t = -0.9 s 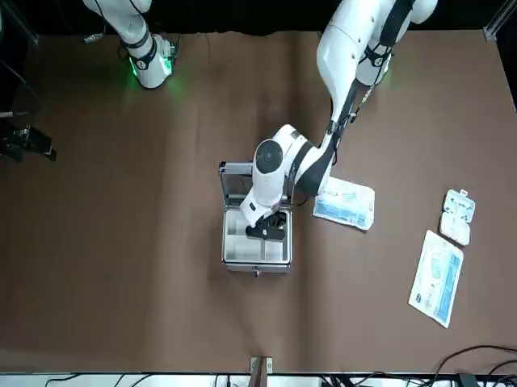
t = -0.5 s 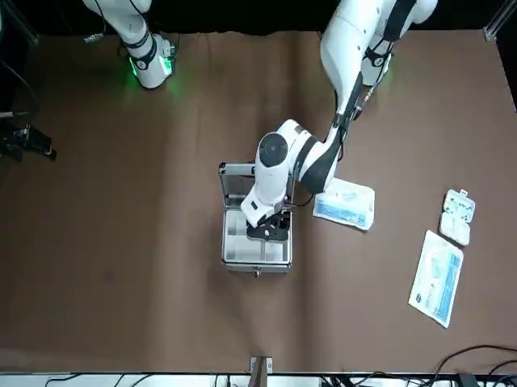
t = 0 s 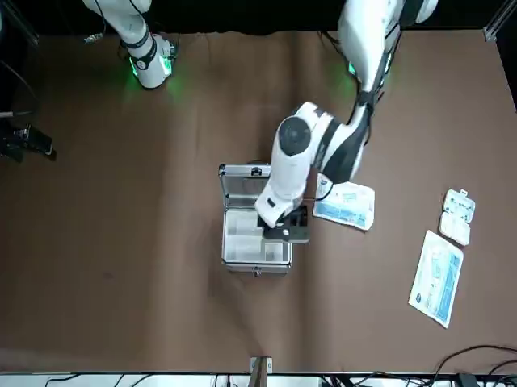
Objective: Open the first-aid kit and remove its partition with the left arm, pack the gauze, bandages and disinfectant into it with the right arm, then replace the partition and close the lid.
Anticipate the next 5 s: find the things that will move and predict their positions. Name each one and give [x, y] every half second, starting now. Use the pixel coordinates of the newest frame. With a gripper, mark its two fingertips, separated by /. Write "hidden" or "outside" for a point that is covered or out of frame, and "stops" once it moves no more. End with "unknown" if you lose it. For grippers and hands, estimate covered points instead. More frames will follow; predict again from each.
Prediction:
silver first-aid kit with hinged lid: [257, 218] [257, 218] [257, 218] [257, 218] [257, 222] [257, 231] [257, 239] stops
right gripper: [261, 219]/[276, 222] [272, 197]/[286, 201] [267, 179]/[281, 181] [261, 166]/[275, 169] [254, 180]/[269, 182] [258, 194]/[271, 198] [265, 206]/[277, 210] [295, 195]/[306, 195] [328, 183]/[335, 177] [381, 170]/[384, 160] [427, 169]/[430, 160]

